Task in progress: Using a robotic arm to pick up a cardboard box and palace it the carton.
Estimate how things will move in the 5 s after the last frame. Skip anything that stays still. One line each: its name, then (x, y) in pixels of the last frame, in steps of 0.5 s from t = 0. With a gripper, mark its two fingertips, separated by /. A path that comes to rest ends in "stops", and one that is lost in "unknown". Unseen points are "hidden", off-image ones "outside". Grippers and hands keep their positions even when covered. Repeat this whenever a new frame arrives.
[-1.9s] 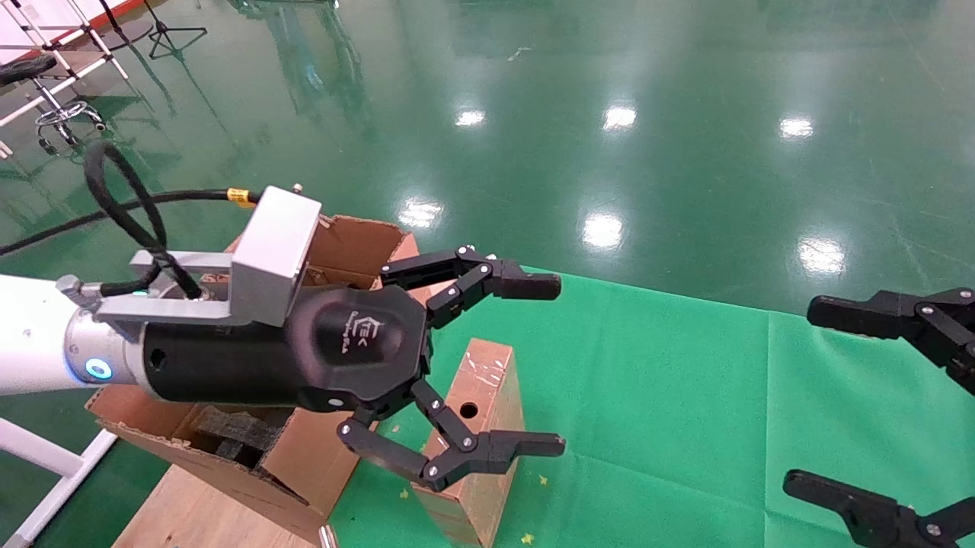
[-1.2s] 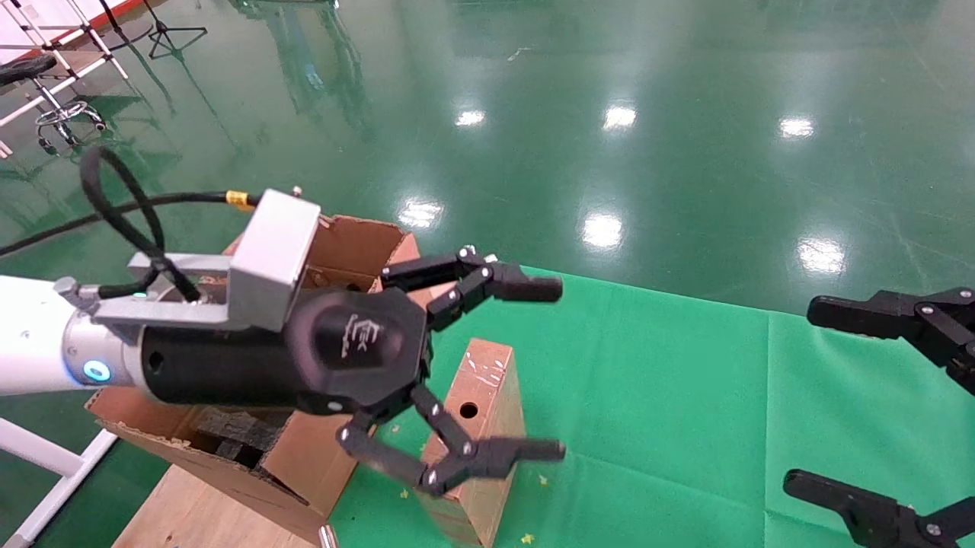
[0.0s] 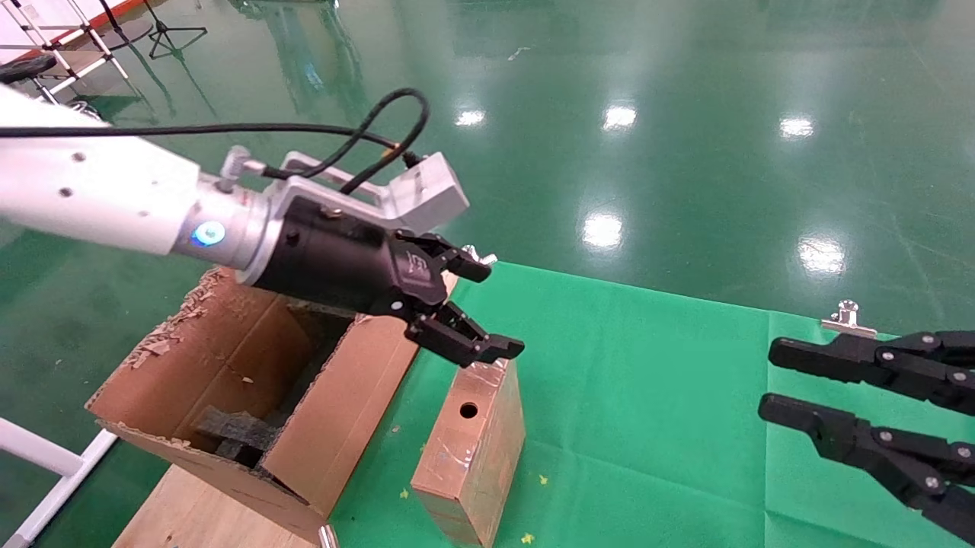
small brown cardboard box: (471, 441) (471, 441) (471, 441) (471, 441) (471, 441) (472, 442) (438, 407) (352, 316) (266, 225) (224, 284) (218, 325)
robot's left gripper: (505, 365)/(489, 297) (506, 384)/(475, 330) (503, 417)/(467, 364) (499, 442)/(462, 389) (499, 455)/(465, 399) (497, 452)/(465, 400) (495, 440)/(472, 403) (453, 311)/(440, 292) (285, 200)/(271, 184) (228, 275)/(216, 263) (212, 302)/(199, 292)
robot's right gripper: (902, 473)/(913, 403) (899, 444)/(902, 426) (899, 439)/(901, 430) (899, 439)/(901, 430) (900, 439)/(901, 429) (900, 456)/(906, 414) (912, 501)/(929, 386) (935, 540)/(955, 369) (941, 546)/(961, 366) stops

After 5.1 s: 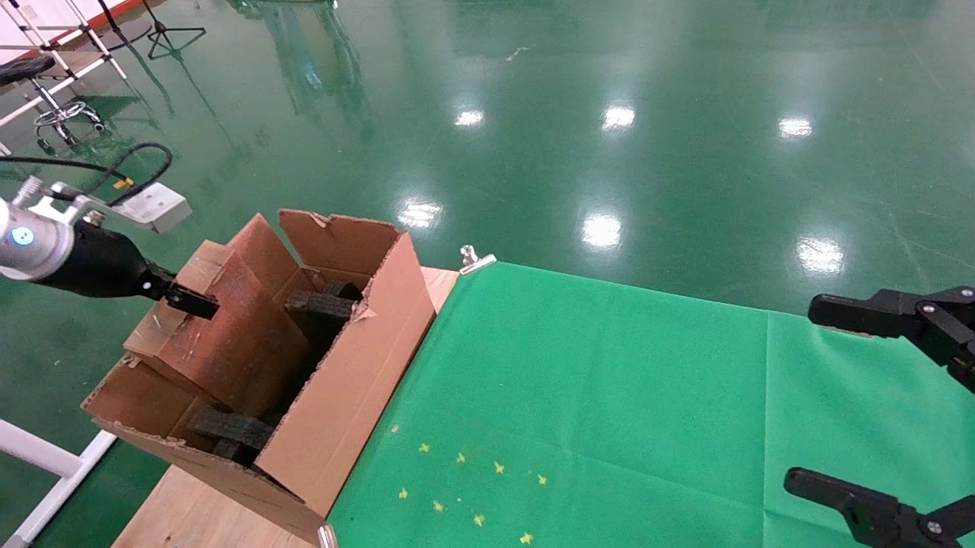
small brown cardboard box: (218, 330) (231, 354) (243, 355) (256, 351) (265, 356) (274, 370) (282, 383) stops
robot's left gripper: (211, 307)/(198, 297) (221, 348)/(208, 339) (224, 363)/(213, 355) (226, 368)/(208, 355) (252, 337)/(223, 313) (286, 283)/(256, 249) (313, 286)/(285, 251) (398, 298)/(377, 255) (471, 323)/(456, 264) (519, 372)/(514, 283) (535, 455)/(542, 319)

